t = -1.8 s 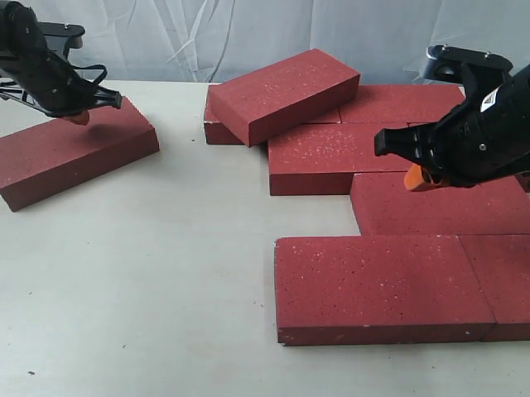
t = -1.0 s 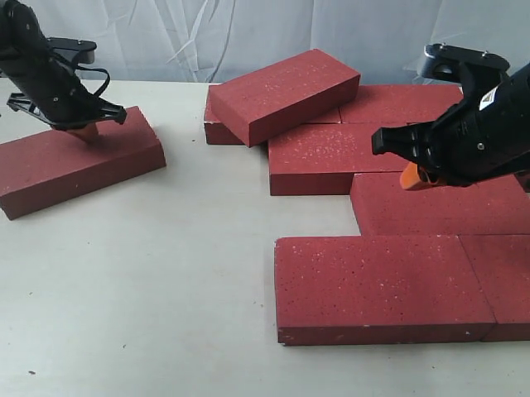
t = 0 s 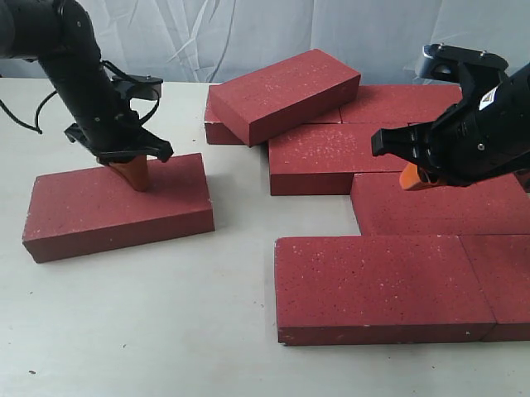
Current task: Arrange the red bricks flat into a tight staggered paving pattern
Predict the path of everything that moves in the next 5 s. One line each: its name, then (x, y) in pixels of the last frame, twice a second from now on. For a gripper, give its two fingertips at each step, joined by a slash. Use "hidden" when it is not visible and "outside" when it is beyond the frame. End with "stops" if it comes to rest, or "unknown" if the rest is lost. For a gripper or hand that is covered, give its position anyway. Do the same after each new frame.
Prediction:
red brick: (119, 207) (119, 216) (118, 218) (118, 218) (118, 218) (118, 218) (118, 218) (141, 216) (169, 216) (181, 218) (185, 220)
robot's left gripper: (145, 190)/(145, 190) (161, 207)/(162, 207) (126, 175)/(126, 175) (156, 201)/(156, 201) (194, 201)/(194, 201) (164, 187)/(164, 187) (143, 195)/(144, 196) (165, 204)/(165, 204) (196, 206)/(197, 206) (211, 208)/(211, 208) (213, 211)/(213, 211)
robot's right gripper: (405, 187)/(405, 187) (405, 187)/(405, 187) (401, 186)/(401, 186) (397, 186)/(397, 186) stops

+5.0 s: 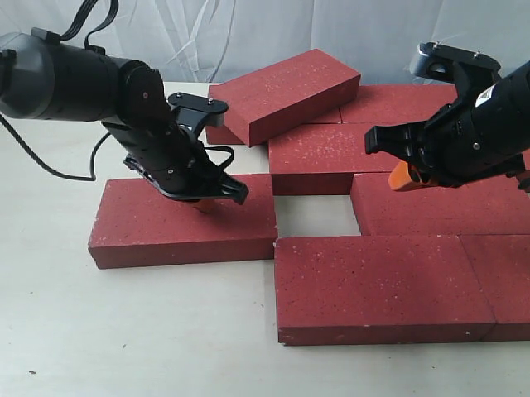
red brick: (185, 220) (193, 231) (190, 229) (190, 229) (190, 229) (188, 223) (185, 215) (184, 209) (185, 209) (187, 214) (187, 214)
robot's left gripper: (213, 211)/(213, 211) (221, 216)/(221, 216) (193, 177)/(194, 177) (90, 169)/(90, 169) (83, 219)/(83, 220) (96, 218)/(97, 218) (109, 198)/(110, 198) (110, 193)/(110, 193) (110, 193)/(110, 193) (98, 191)/(99, 191) (92, 205)/(92, 205)
robot's right gripper: (394, 187)/(394, 187) (393, 187)/(393, 187) (393, 187)/(393, 187) (352, 177)/(352, 177) (301, 212)/(301, 212) (280, 234)/(280, 234) (276, 227)/(276, 227) (274, 224)/(274, 224) (293, 224)/(293, 224) (319, 212)/(319, 212) (310, 176)/(310, 176)

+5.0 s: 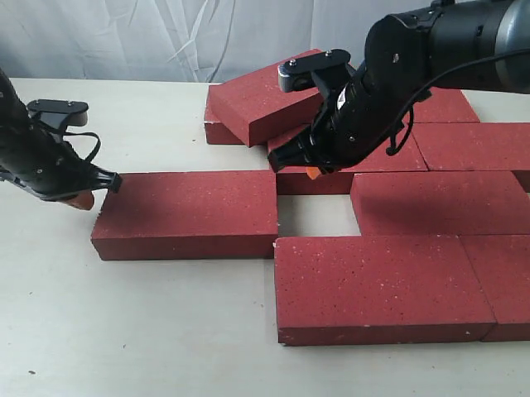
red brick: (187, 214) (187, 215) (187, 215) (187, 215) (187, 215) (187, 215) (209, 214) (227, 214) (237, 212) (240, 215) (258, 216)
robot's left gripper: (92, 205)/(92, 205) (105, 223)/(105, 223) (99, 225)/(99, 225) (79, 220)/(80, 220) (82, 214)/(83, 214) (105, 226)/(105, 226) (129, 224)/(130, 224) (146, 222)/(146, 222) (159, 217)/(159, 217) (131, 212)/(131, 212) (173, 220)/(173, 220)
robot's right gripper: (310, 176)/(310, 176) (268, 197)/(268, 197) (284, 191)/(284, 191) (374, 174)/(374, 174) (374, 130)/(374, 130) (373, 127)/(373, 127) (373, 122)/(373, 122) stops

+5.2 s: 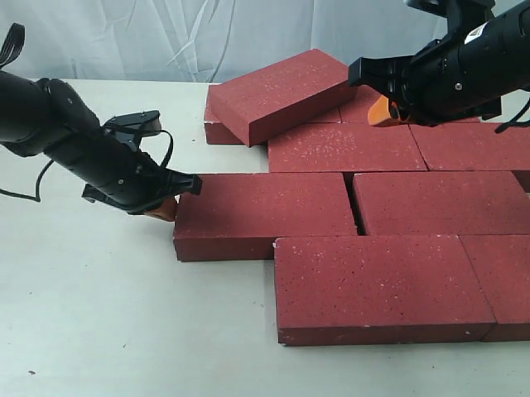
red brick: (265, 216) (265, 216) (277, 216) stops
robot's left gripper: (180, 219)/(180, 219) (154, 213)/(154, 213) (195, 221)/(196, 221) (171, 220)/(171, 220) (186, 221)/(187, 221) (181, 220)/(181, 220) (191, 223)/(192, 223) (172, 218)/(173, 218) (162, 205)/(163, 205) (153, 142)/(153, 142) (86, 77)/(87, 77)
robot's right gripper: (372, 119)/(372, 119) (372, 119)/(372, 119) (372, 119)/(372, 119) (372, 119)/(372, 119) (372, 119)/(372, 119) (372, 119)/(372, 119) (372, 119)/(372, 119) (372, 119)/(372, 119) (371, 140)/(371, 140) (374, 114)/(374, 114) (394, 71)/(394, 71)

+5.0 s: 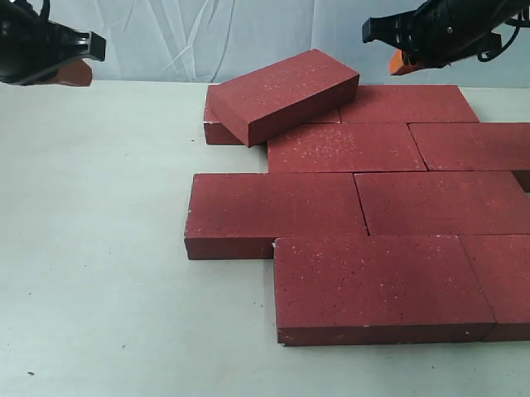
red brick: (283, 96) (283, 96) (283, 96) (282, 97) (237, 114) (139, 171) (91, 199) stops
robot's left gripper: (86, 77)/(87, 77) (56, 69)/(57, 69) (62, 65)/(62, 65) (62, 65)/(62, 64) (63, 64)/(63, 64) (63, 64)/(63, 64) (64, 64)/(64, 64) (66, 63)/(66, 63) (57, 68)/(58, 68) (56, 71)/(57, 71) (47, 122)/(47, 122)
robot's right gripper: (394, 71)/(394, 71) (379, 43)/(379, 43) (363, 59)/(363, 59) (347, 67)/(347, 67) (302, 86)/(302, 86) (224, 125)/(224, 125) (161, 156)/(161, 156) (201, 107)/(201, 107) (276, 111)/(276, 111) (405, 123)/(405, 123) (401, 113)/(401, 113)

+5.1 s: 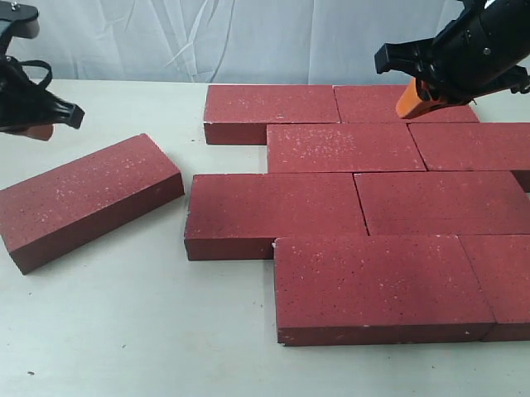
red brick: (87, 201) (87, 201) (84, 198) (82, 193) (88, 182) (93, 171) (96, 167) (99, 160) (102, 159) (116, 159) (134, 160)
robot's left gripper: (48, 132)/(48, 132) (64, 197)/(64, 197) (40, 244)/(40, 245) (22, 237)/(22, 238) (19, 206)/(20, 206) (53, 194)/(53, 194) (58, 177)/(58, 177) (64, 170)/(65, 170) (68, 132)/(68, 132) (88, 151)/(88, 151) (126, 153)/(126, 153)

